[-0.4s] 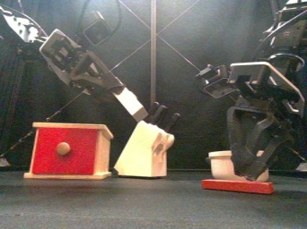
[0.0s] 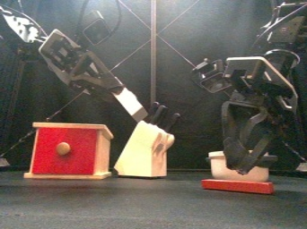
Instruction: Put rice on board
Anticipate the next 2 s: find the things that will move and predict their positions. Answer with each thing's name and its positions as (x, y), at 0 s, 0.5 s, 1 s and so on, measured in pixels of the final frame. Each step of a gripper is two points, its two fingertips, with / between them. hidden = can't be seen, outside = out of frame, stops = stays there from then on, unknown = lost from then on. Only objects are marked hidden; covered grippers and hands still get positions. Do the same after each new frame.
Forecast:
white rectangular block: (128, 102) (122, 122) (116, 136) (109, 152) (102, 168)
robot's left gripper: (123, 92)/(110, 78) (119, 108)/(104, 95) (115, 121)/(96, 110) (107, 140)/(86, 131) (105, 142)/(80, 132)
robot's right gripper: (229, 146)/(246, 157) (205, 93)/(218, 108) (202, 78)/(212, 92) (205, 81)/(215, 96) (205, 81)/(215, 96)

